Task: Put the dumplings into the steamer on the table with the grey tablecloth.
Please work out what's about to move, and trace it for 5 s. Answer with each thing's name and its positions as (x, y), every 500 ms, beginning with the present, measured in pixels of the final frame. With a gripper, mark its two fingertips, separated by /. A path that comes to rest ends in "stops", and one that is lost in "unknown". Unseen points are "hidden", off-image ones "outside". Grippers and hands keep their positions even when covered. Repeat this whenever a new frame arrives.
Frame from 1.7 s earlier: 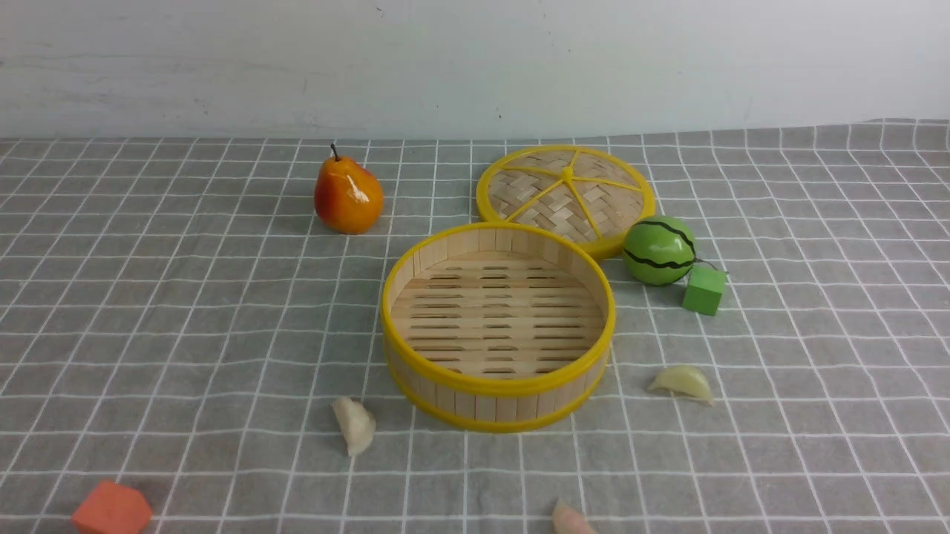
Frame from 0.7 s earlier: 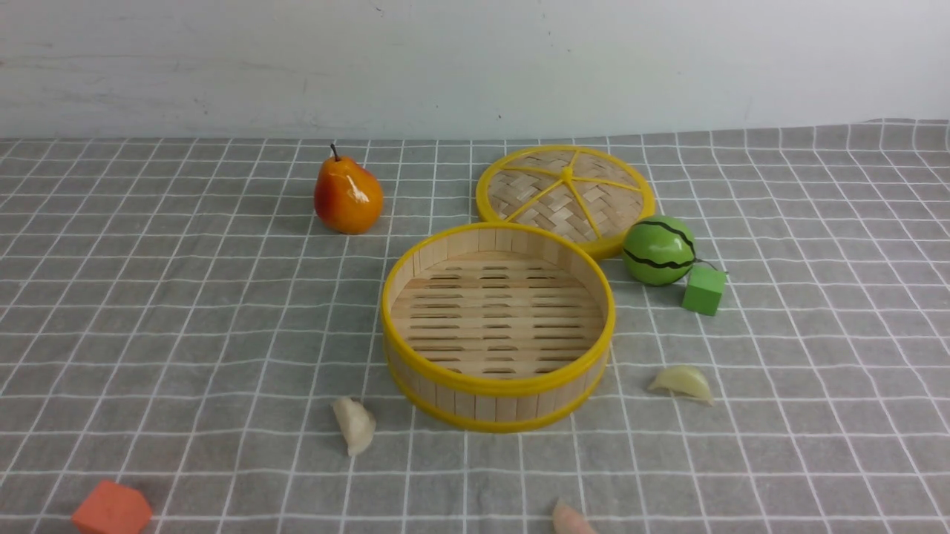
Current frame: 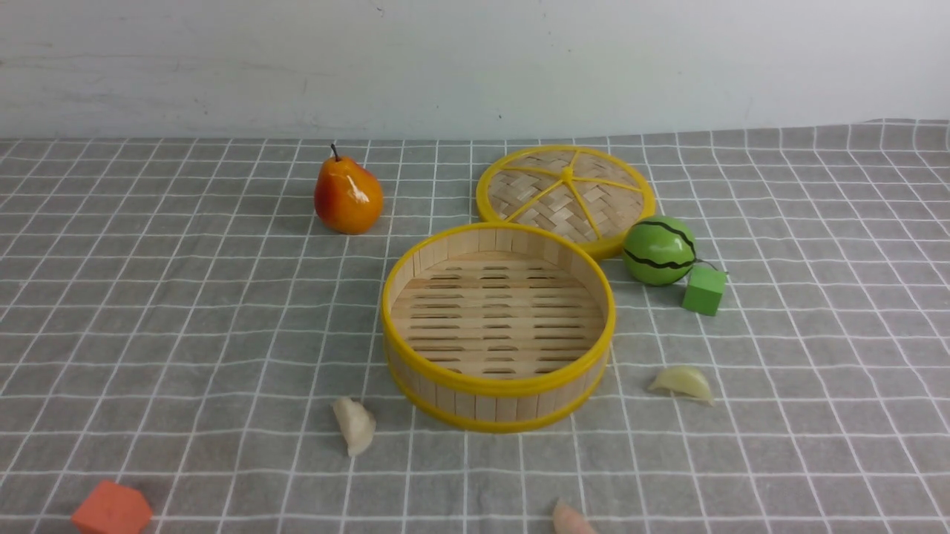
white dumpling: (353, 424) (353, 424) (353, 424) (353, 424) (353, 424) (353, 424) (368, 350) (386, 258) (436, 288) (448, 298) (448, 298)
robot's left gripper: outside outside/(36, 520) outside/(48, 513) (79, 418)/(79, 418) (170, 442)/(171, 442) (293, 409)/(359, 412) (341, 431)/(364, 431) (375, 257)/(400, 260) (438, 292)/(459, 296) (429, 293)/(467, 298) (343, 107)/(382, 112)
robot's right gripper: outside outside outside outside (801, 520)/(802, 519) (799, 520)/(800, 518) (797, 517)/(799, 514) (763, 497)/(765, 494) (722, 482)/(725, 479) (654, 510)/(661, 503) (553, 523)/(594, 474)

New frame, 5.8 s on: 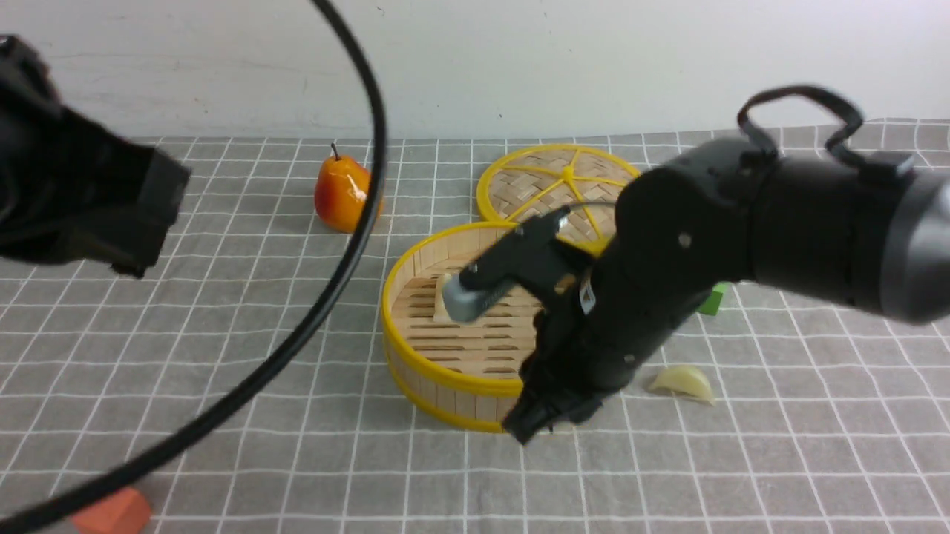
pale green dumpling: (683, 383) (683, 383) (684, 384) (685, 384) (687, 385) hidden hidden (530, 304) stops
robot's left gripper: (145, 235)/(145, 235) outside outside outside outside outside outside (21, 426)/(23, 426) (113, 495)/(116, 496) (115, 477)/(119, 478) (114, 477)/(120, 478)
robot's right gripper: (539, 427)/(554, 410) (482, 295)/(500, 287) (486, 319)/(534, 295) (654, 331)/(703, 295) (668, 392)/(701, 366) (653, 333)/(673, 320) (533, 296)/(554, 285) (528, 291)/(564, 275) (594, 215)/(605, 210) (775, 232)/(776, 231) (849, 306)/(851, 304)

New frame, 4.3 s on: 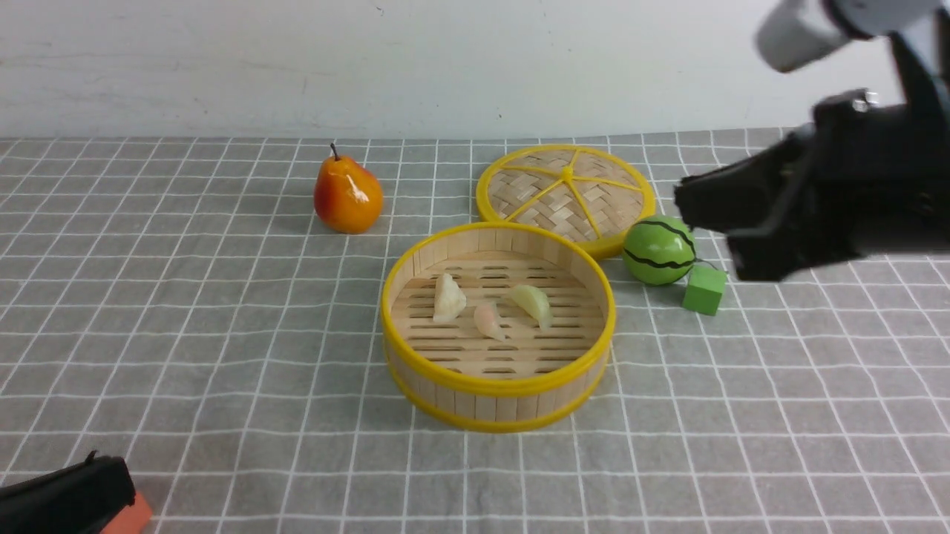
robot's left gripper: (115, 477)/(118, 478) (114, 477)/(119, 478) (113, 477)/(120, 478) (112, 477)/(121, 479) (112, 477)/(121, 479) (112, 477)/(121, 479) (111, 476)/(122, 479) (42, 386)/(43, 386) outside outside outside
robot's right gripper: (684, 201)/(686, 200) (846, 279)/(849, 277) (845, 322)/(846, 320) outside outside outside outside stops

